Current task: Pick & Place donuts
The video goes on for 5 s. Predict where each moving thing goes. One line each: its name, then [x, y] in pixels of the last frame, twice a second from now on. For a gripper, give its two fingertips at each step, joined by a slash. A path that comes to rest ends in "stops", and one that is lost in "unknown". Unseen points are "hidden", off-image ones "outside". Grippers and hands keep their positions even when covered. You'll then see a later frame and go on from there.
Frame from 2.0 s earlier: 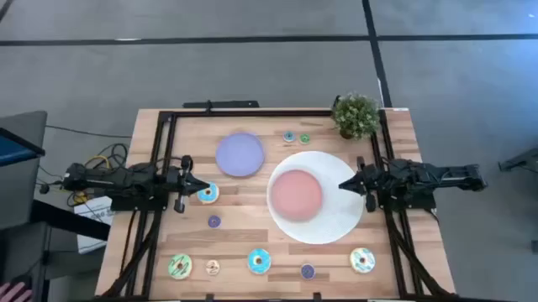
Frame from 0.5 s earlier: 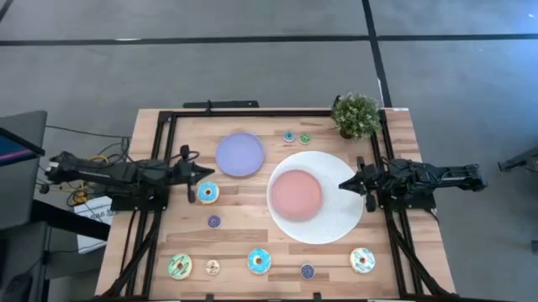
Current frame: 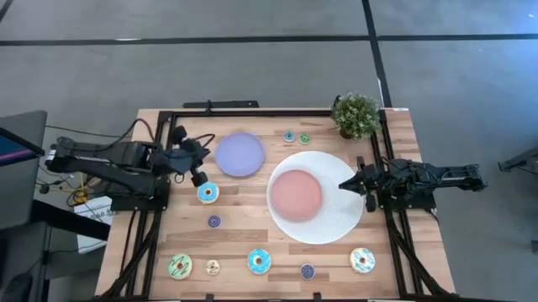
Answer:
robot's left gripper: [210, 150]/[210, 151] [195, 153]/[202, 164] [199, 165]/[207, 178] [199, 175]/[206, 189] [204, 178]/[210, 191] [205, 180]/[210, 191] [206, 181]/[209, 190] stops

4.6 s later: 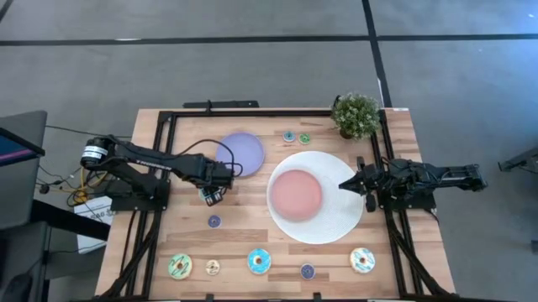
large blue sprinkled donut: [209, 194] [209, 193] [208, 193] [208, 193] [209, 193] [209, 193] [214, 190] [230, 168] [232, 149] stops
robot's left gripper: [208, 179]/[211, 186] [205, 178]/[209, 186] [201, 180]/[208, 191] [203, 181]/[209, 193] [204, 184]/[208, 190] [204, 184]/[207, 189] [210, 181]/[212, 187] [227, 159]/[229, 165] [228, 143]/[231, 148] [230, 137]/[233, 142] [228, 141]/[231, 146]

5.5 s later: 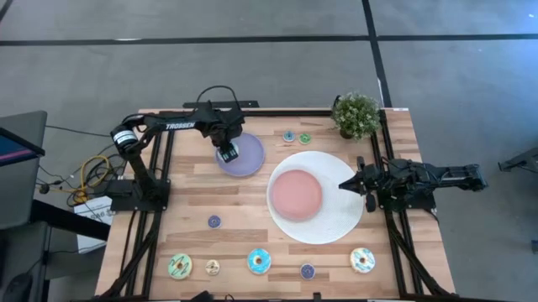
robot's left gripper: [224, 145]/[227, 150] [224, 145]/[227, 150] [224, 145]/[227, 150] [223, 146]/[226, 150] [223, 145]/[227, 151] [222, 134]/[227, 143] [222, 140]/[228, 149] [220, 164]/[225, 173] [221, 172]/[224, 182] [221, 176]/[224, 187] [221, 176]/[224, 187]
robot's right gripper: [339, 187]/[339, 187] [339, 187]/[339, 187] [339, 187]/[339, 187] [339, 187]/[339, 187] [339, 187]/[339, 187] [339, 187]/[339, 187] [339, 187]/[339, 187] [339, 187]/[339, 187] [339, 187]/[339, 187] [338, 186]/[338, 186] [340, 171]/[340, 171]

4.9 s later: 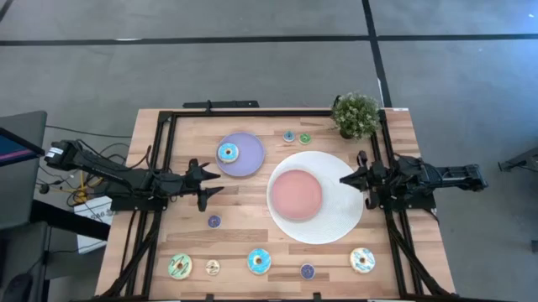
robot's right gripper: [339, 179]/[339, 179] [317, 156]/[317, 156] [293, 134]/[293, 134] [282, 131]/[288, 126] [281, 142]/[291, 134] [284, 140]/[294, 132] [284, 141]/[295, 133] [284, 142]/[293, 135] [285, 142]/[292, 136] [285, 142]/[290, 138] [295, 169]/[299, 164]

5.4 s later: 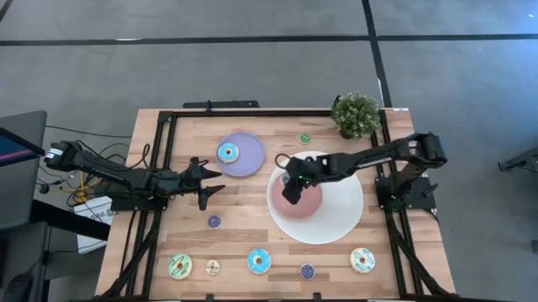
robot's left gripper: [223, 175]/[226, 185] [222, 173]/[225, 184] [222, 173]/[225, 184] [222, 173]/[225, 184] [223, 172]/[226, 183] [231, 176]/[234, 188] [220, 204]/[224, 216] [194, 243]/[196, 256] [182, 252]/[185, 265] [177, 249]/[179, 263] [180, 252]/[182, 265]
robot's right gripper: [285, 185]/[289, 180] [281, 192]/[285, 186] [283, 194]/[288, 185] [283, 194]/[289, 184] [292, 189]/[298, 178] [324, 196]/[330, 186] [327, 198]/[334, 188] [326, 199]/[333, 188] [326, 199]/[333, 189] stops

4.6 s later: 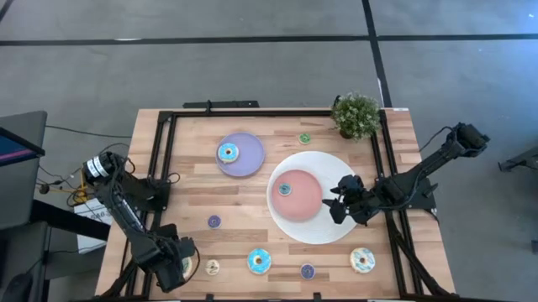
large green drizzled donut: [180, 266] [181, 267] [183, 267] [193, 255] [219, 215] [244, 170] [250, 150] [249, 145] stops
robot's left gripper: [177, 249]/[179, 262] [181, 254]/[183, 267] [180, 257]/[181, 265] [186, 251]/[188, 258] [216, 211]/[218, 217] [244, 156]/[246, 162] [251, 142]/[253, 147] [246, 137]/[249, 142] [243, 137]/[246, 142] stops

